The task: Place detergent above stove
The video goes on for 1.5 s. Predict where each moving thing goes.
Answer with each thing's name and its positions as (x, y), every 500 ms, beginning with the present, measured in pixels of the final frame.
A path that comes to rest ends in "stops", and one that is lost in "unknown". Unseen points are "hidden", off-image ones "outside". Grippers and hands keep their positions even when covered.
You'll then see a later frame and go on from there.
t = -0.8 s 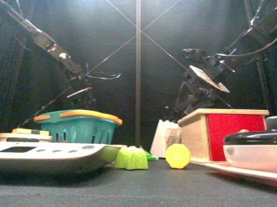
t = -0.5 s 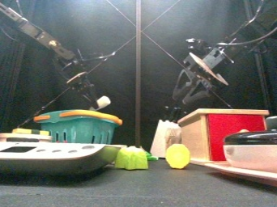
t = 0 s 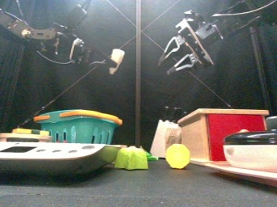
white detergent bottle: (116, 61) (129, 74) (139, 118) (146, 153)
robot's left gripper: (105, 60) (116, 69) (134, 97) (135, 95)
robot's right gripper: (172, 60) (172, 67) (176, 74) (176, 83)

